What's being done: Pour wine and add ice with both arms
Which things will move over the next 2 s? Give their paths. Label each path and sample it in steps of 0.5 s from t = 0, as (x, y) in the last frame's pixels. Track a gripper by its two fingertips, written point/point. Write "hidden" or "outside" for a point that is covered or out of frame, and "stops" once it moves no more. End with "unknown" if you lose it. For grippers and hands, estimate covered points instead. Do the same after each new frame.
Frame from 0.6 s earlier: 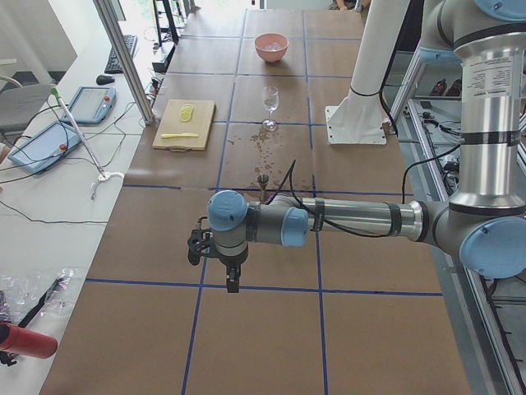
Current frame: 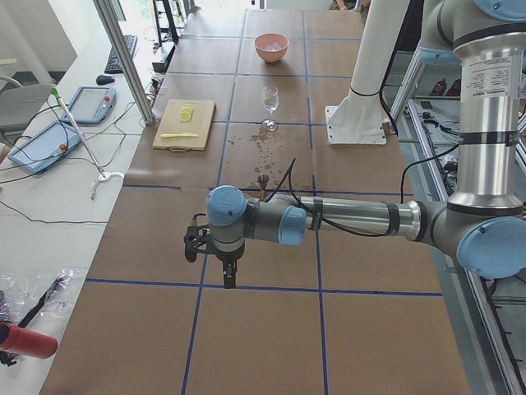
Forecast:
robot's left gripper: (232, 283)/(232, 254) (228, 281)/(229, 252) (224, 280)/(226, 250) stops

